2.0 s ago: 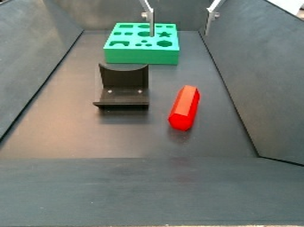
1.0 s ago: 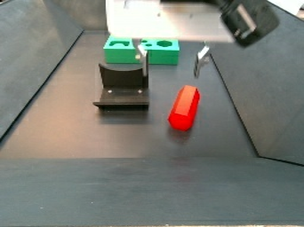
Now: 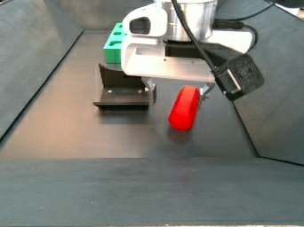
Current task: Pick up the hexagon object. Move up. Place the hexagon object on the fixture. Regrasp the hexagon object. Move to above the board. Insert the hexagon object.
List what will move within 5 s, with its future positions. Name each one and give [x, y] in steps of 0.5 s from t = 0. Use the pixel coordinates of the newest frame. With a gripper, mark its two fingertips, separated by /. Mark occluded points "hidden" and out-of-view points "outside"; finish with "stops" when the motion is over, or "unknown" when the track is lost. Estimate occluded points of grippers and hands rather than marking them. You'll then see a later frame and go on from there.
red hexagonal peg: [184, 108] [184, 108] [184, 108] [181, 106] [180, 104] [181, 94] [182, 79] [185, 55] [177, 28] [159, 6] [138, 8]
gripper: [156, 103]/[194, 107] [160, 114]/[197, 121] [161, 117]/[197, 124] [169, 117]/[185, 121] [168, 116]/[184, 119] [167, 110]/[184, 113] [169, 93]/[187, 96] [170, 70]/[190, 73] [174, 43]/[196, 47] [145, 17]/[165, 19] [127, 25]/[147, 27]

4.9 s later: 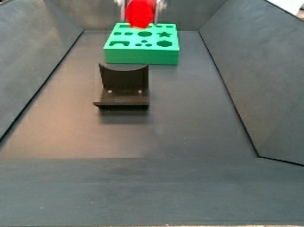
red hexagonal peg: [141, 6] [127, 17] [128, 31] [128, 46] [128, 61] [125, 75] [124, 78] stops
gripper: [130, 19]/[149, 22] [117, 30]/[137, 31] [111, 30]/[131, 29] [115, 53]/[133, 53] [116, 79]/[132, 78] [115, 92]/[130, 92] [104, 86]/[138, 85] [99, 64]/[137, 62] [97, 35]/[136, 32] [100, 8]/[139, 4] [100, 10]/[139, 5]

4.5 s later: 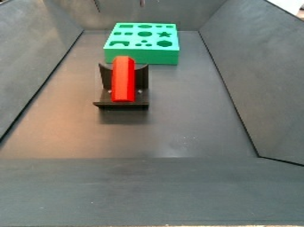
red hexagonal peg: [123, 79] [123, 79] [123, 79] [123, 79] [123, 79] [123, 79] [123, 79] [123, 79] [123, 79] [122, 76] [114, 59]
gripper: [100, 8]/[139, 4] [100, 10]/[139, 5] [99, 11]/[139, 6] [99, 9]/[141, 5] [99, 6]/[142, 4] [100, 10]/[142, 7] [106, 44]/[144, 40] [108, 67]/[143, 64] [108, 77]/[142, 75] [117, 76]/[132, 75] [107, 58]/[125, 57]

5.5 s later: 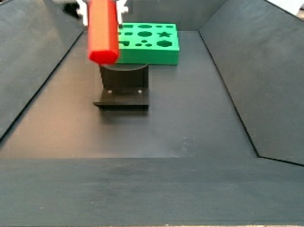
red hexagonal peg: [103, 29] [93, 0] hidden hidden hidden hidden hidden hidden hidden [163, 0] [163, 0]
gripper: [95, 28]/[116, 28] outside outside outside outside outside outside outside outside outside outside

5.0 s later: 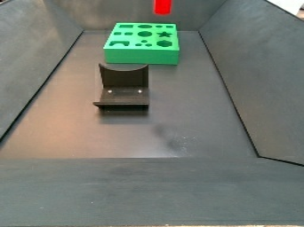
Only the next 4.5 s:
red hexagonal peg: [163, 0] [164, 11] [165, 18] [165, 24] [166, 27] [166, 27] [167, 27] [168, 27] [167, 27] [167, 30]
gripper: outside [158, 5]/[170, 7] [159, 11]/[171, 13] [159, 17]/[171, 18] [160, 20]/[171, 22] [160, 21]/[171, 22] [161, 20]/[173, 22] [162, 20]/[173, 22] [162, 20]/[173, 22] [162, 25]/[173, 27]

